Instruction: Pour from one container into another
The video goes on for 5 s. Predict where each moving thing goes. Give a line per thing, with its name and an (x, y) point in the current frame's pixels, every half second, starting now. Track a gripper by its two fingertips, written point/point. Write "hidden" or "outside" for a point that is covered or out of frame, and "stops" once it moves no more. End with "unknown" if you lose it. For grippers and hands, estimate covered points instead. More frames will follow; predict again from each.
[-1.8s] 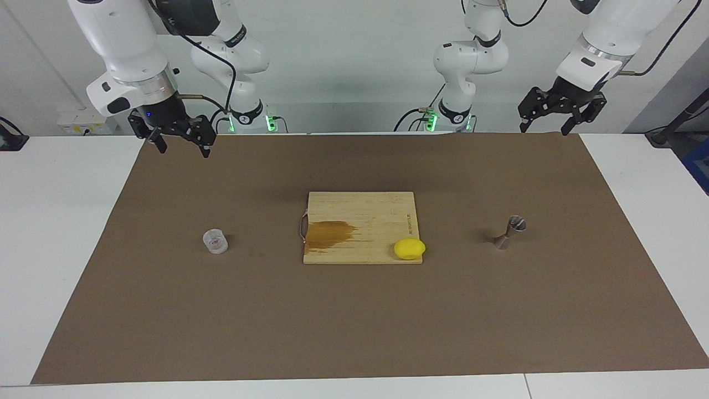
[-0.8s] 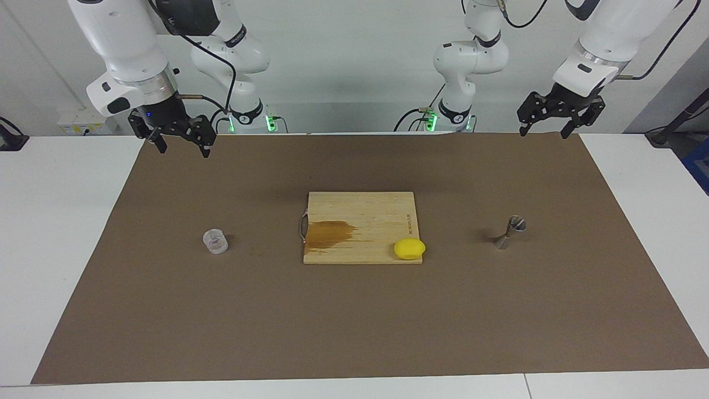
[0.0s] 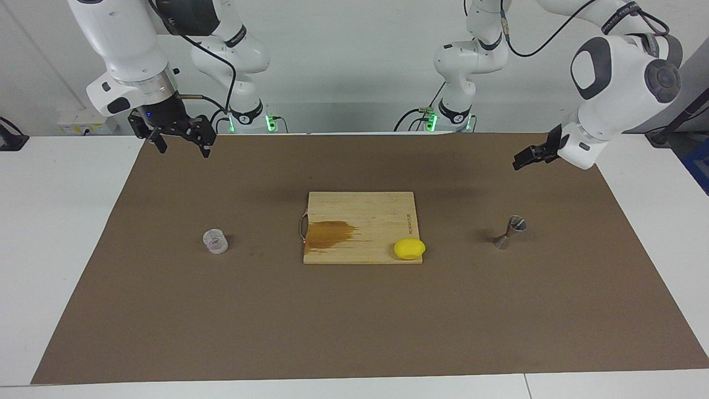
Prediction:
metal jigger: (511, 232) (511, 232) (511, 232) (511, 232) (511, 232) (511, 232) (511, 232) (507, 231) (479, 227) (411, 220) (352, 218)
robot's left gripper: (518, 173)/(541, 163) (525, 198)/(522, 177) (540, 219)/(517, 196) (538, 225)/(512, 203) (533, 230)/(506, 208) (531, 233)/(506, 212) (529, 234)/(506, 215) (522, 232)/(508, 220) (507, 229)/(494, 215) (416, 219)/(407, 203) (350, 219)/(341, 203)
robot's right gripper: (165, 150)/(206, 154) (165, 150)/(206, 154) (165, 150)/(206, 154) (165, 150)/(206, 154) (165, 150)/(206, 154) (166, 150)/(206, 154) (166, 150)/(206, 154) (165, 149)/(205, 153) (164, 148)/(205, 152) (166, 149)/(206, 152) (150, 157)/(186, 165)

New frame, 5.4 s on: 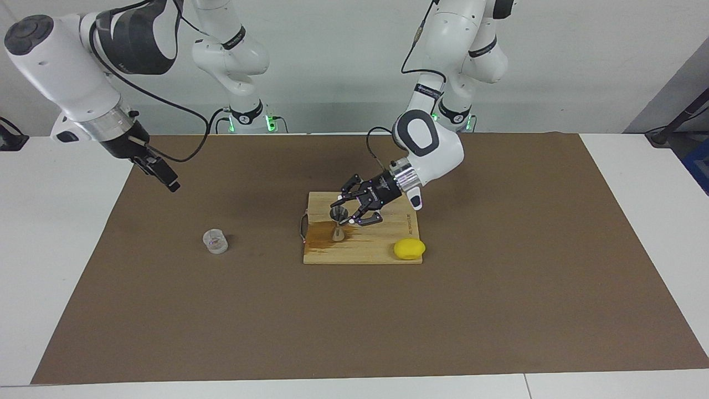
small clear cup: (215, 241) (215, 241) (215, 241) (215, 241) (215, 241) (215, 241) (216, 241) (240, 235) (274, 224) (311, 214) (312, 215)
robot's left gripper: (340, 225)/(333, 209) (333, 221)/(326, 206) (333, 221)/(326, 207) (333, 221)/(326, 207) (338, 225)/(327, 203) (340, 225)/(327, 198) (351, 218)/(337, 192) (430, 240)/(417, 221) (476, 242)/(479, 228) (508, 203)/(536, 198) (519, 171)/(554, 171)
robot's right gripper: (151, 171)/(176, 187) (177, 192)/(185, 218) (189, 217)/(189, 244) (202, 230)/(200, 257) (210, 232)/(209, 256) (215, 234)/(214, 254) (220, 238)/(220, 252) (233, 232)/(232, 248) (276, 221)/(275, 237) (308, 212)/(309, 227) (311, 211)/(316, 225)

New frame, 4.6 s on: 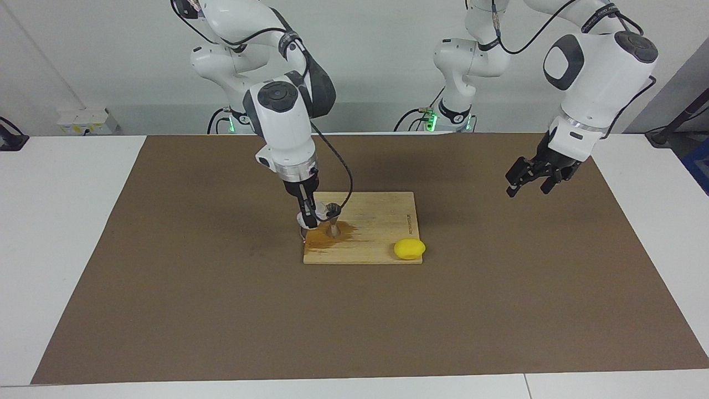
small clear cup: (310, 216) (312, 215) (313, 209) (312, 204) (312, 199) (314, 199) (315, 200) (315, 201) (315, 203) (315, 207) (313, 214)
robot's left gripper: (513, 195)/(543, 192) (520, 162)/(555, 163) (523, 142)/(559, 144) stops
robot's right gripper: (310, 212)/(312, 226) (312, 210)/(318, 224) (312, 208)/(320, 220) (308, 202)/(318, 213) (308, 199)/(319, 210) (307, 201)/(318, 211) (310, 203)/(322, 213) (310, 203)/(322, 213) (311, 205)/(323, 214) (313, 207)/(323, 218) (309, 212)/(316, 224)

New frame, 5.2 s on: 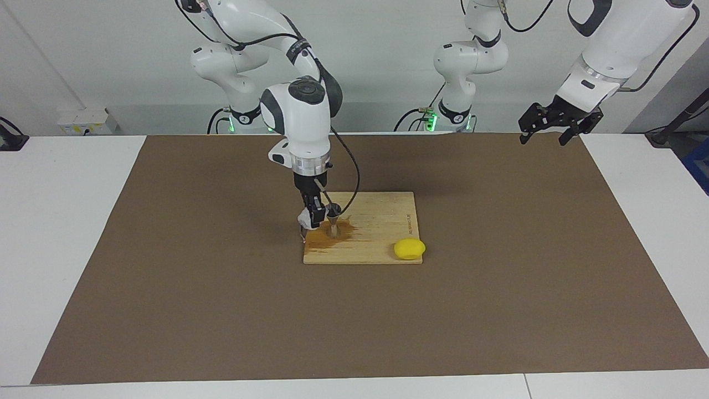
small clear cup: (311, 217) (310, 219) (289, 225) (257, 232) (220, 236) (209, 236) stops
robot's right gripper: (310, 214)/(315, 226) (309, 215)/(312, 229) (285, 224)/(282, 240) (248, 229)/(244, 244) (225, 232)/(222, 247) (214, 232)/(211, 247) (213, 224)/(208, 250) (207, 207)/(210, 230) (215, 199)/(246, 205) (199, 181)/(236, 185) (183, 158)/(222, 162)

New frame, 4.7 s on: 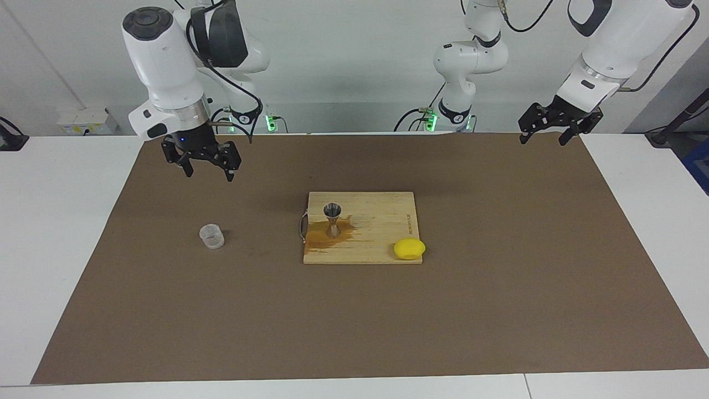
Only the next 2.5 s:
robot's right gripper: (192, 174)/(229, 178) (177, 156)/(218, 159) (177, 155)/(217, 157) (177, 155)/(217, 156) (176, 153)/(217, 155) (182, 151)/(223, 152)

